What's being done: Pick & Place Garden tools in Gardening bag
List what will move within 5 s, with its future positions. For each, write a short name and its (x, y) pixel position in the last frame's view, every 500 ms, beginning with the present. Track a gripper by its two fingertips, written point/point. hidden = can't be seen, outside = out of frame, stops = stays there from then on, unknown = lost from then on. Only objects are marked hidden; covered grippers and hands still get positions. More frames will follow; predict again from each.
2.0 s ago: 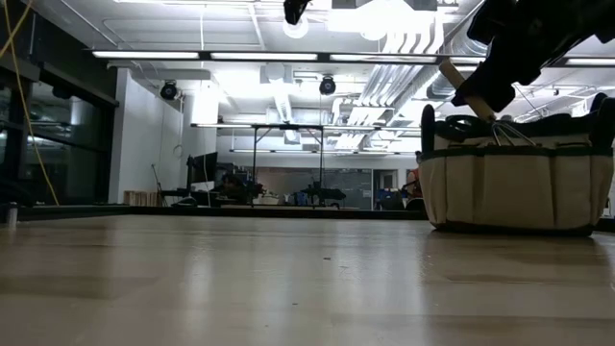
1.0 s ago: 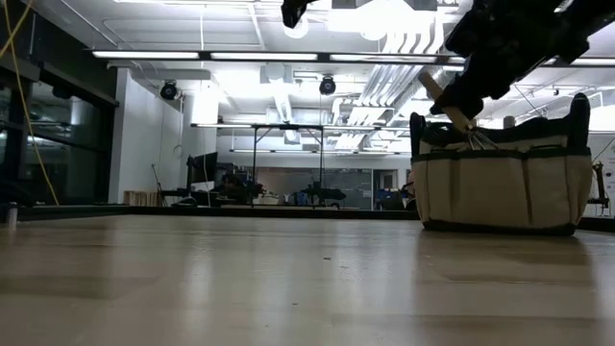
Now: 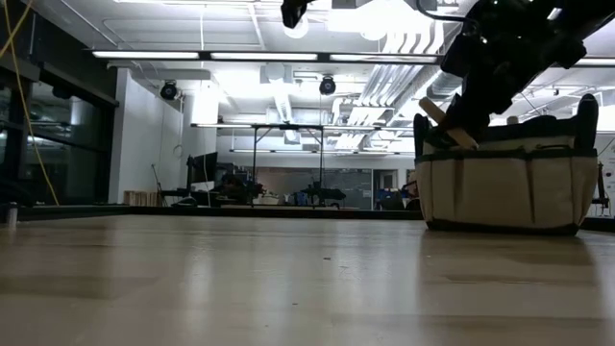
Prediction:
wooden-handled hand rake: (466, 141) (461, 139) (458, 138) (458, 138) (458, 138) (458, 138) (459, 138) (462, 137) (473, 128) (475, 131) (479, 138)
robot's right gripper: (436, 131)/(435, 134) (434, 119)/(433, 129) (433, 100)/(432, 110) (421, 79)/(420, 87) (423, 76)/(421, 93) (404, 106)/(404, 117) (404, 108)/(404, 115) (406, 100)/(406, 103) (421, 93)/(422, 95) (419, 101)/(420, 104) (430, 108)/(430, 111)

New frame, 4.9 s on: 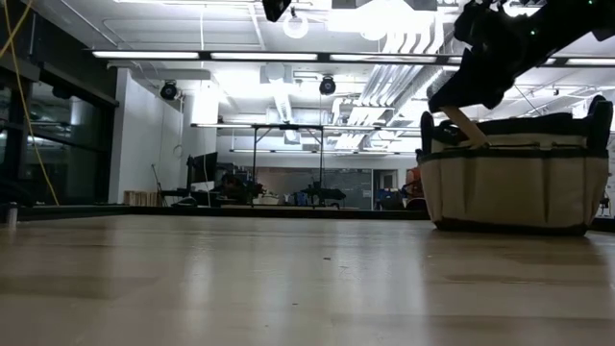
wooden-handled hand rake: (478, 137) (483, 138) (483, 138) (483, 138) (483, 138) (483, 138) (483, 138) (484, 139) (490, 139) (513, 136) (530, 133)
beige and green gardening bag: (514, 173) (518, 173) (518, 173) (518, 173) (518, 173) (518, 173) (518, 173) (518, 173) (521, 173) (527, 173) (527, 173)
robot's right gripper: (426, 106)/(427, 109) (429, 89)/(431, 97) (438, 63)/(439, 69) (429, 39)/(429, 39) (407, 57)/(407, 57) (411, 88)/(411, 88) (439, 99)/(439, 99) (419, 103)/(419, 103) (431, 110)/(431, 110) (461, 97)/(461, 97) (495, 88)/(495, 88)

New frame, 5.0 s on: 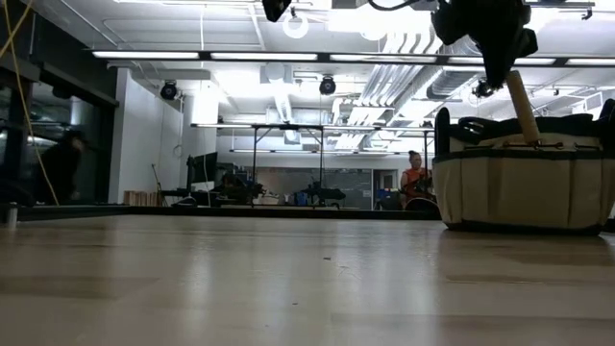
wooden-handled hand rake: (530, 133) (530, 133) (530, 133) (530, 133) (530, 135) (530, 141) (533, 150) (534, 156) stops
robot's left gripper: outside outside outside (324, 6)/outside (306, 16)/outside (281, 22)/outside (272, 29)/(268, 2) (271, 30)/(269, 4) (248, 36)/(246, 13) (209, 58)/(207, 34) (195, 76)/(195, 54)
robot's right gripper: (495, 88)/(495, 88) (487, 92)/(487, 92) (481, 48)/(481, 48) (490, 49)/(490, 49) (500, 69)/(500, 69) (504, 80)/(504, 80) (512, 88)/(512, 88) (521, 99)/(521, 99) (517, 79)/(517, 79) (520, 57)/(520, 57) (522, 38)/(522, 38)

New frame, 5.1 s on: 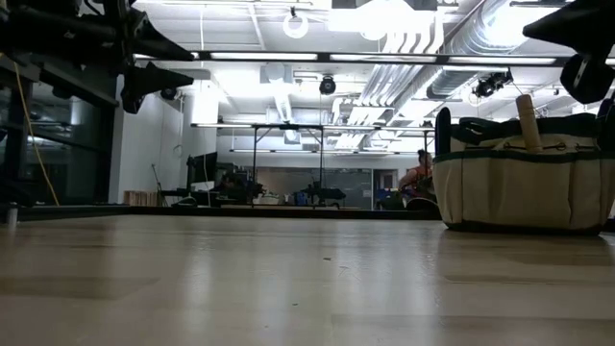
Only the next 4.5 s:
robot's left gripper: (194, 79)/(195, 57) (194, 79)/(195, 58) (194, 79)/(195, 58) (192, 85)/(194, 64) (192, 85)/(195, 64) (191, 89)/(194, 68) (190, 93)/(192, 72) (190, 91)/(191, 70) (184, 35)/(176, 17) (150, 18)/outside
robot's right gripper: (524, 32)/(524, 32) (504, 16)/(504, 16) (487, 54)/(487, 54) (500, 52)/(500, 52) (507, 33)/(507, 33) (498, 62)/(498, 62) (490, 68)/(490, 68) stops

